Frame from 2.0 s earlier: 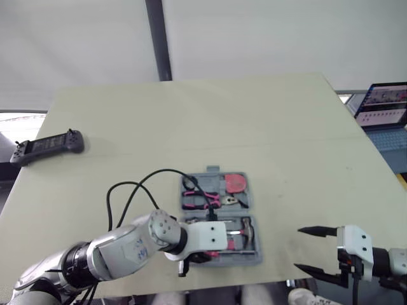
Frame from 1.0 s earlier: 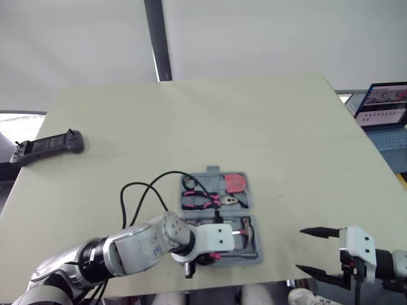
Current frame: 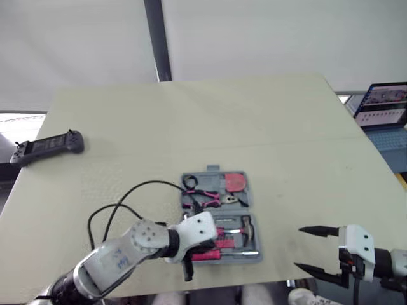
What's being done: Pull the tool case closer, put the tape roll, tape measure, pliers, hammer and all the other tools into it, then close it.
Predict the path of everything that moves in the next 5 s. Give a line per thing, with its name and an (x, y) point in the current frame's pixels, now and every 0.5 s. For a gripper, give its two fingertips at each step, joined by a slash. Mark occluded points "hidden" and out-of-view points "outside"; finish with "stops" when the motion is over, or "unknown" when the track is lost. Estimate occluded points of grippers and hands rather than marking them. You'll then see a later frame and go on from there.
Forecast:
left gripper: (213, 239)/(215, 245) (210, 244)/(211, 249) (207, 249)/(208, 254) (207, 249)/(208, 254) (210, 245)/(212, 249) (151, 225)/(168, 240) (129, 223)/(142, 232) (144, 222)/(149, 225) (163, 218)/(164, 220) (174, 215)/(175, 217) (183, 216)/(184, 218)
right gripper: (298, 229)/(294, 263) (299, 229)/(294, 262) (299, 228)/(293, 262) (299, 228)/(293, 261) (299, 222)/(292, 255) (285, 209)/(273, 235) (280, 213)/(272, 229) (270, 210)/(268, 216) (261, 206)/(260, 207) (255, 206)/(255, 208) (250, 210)/(249, 212)

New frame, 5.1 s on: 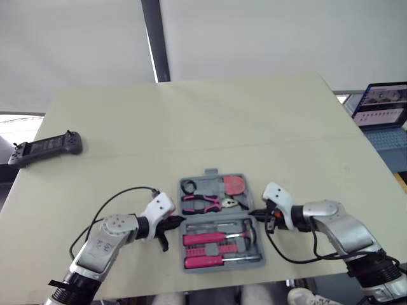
grey plastic tool case: (219, 223) (220, 226) (221, 233) (221, 236) (221, 238) (221, 238) (221, 238) (221, 238) (221, 238) (221, 243) (220, 250)
left gripper: (184, 218)/(186, 220) (185, 221)/(186, 223) (186, 227)/(187, 229) (186, 231)/(187, 233) (184, 232)/(186, 234) (180, 238)/(181, 240) (186, 260)/(187, 262) (195, 262)/(196, 264) (198, 268)/(199, 271) (181, 270)/(182, 272) (151, 269)/(153, 272)
right gripper: (249, 212)/(248, 214) (249, 216)/(248, 218) (251, 221)/(250, 223) (251, 224)/(250, 226) (252, 227)/(251, 229) (254, 224)/(253, 226) (267, 207)/(260, 214) (266, 195)/(259, 201) (248, 194)/(248, 196) (250, 201)/(251, 208) (263, 211)/(262, 225)

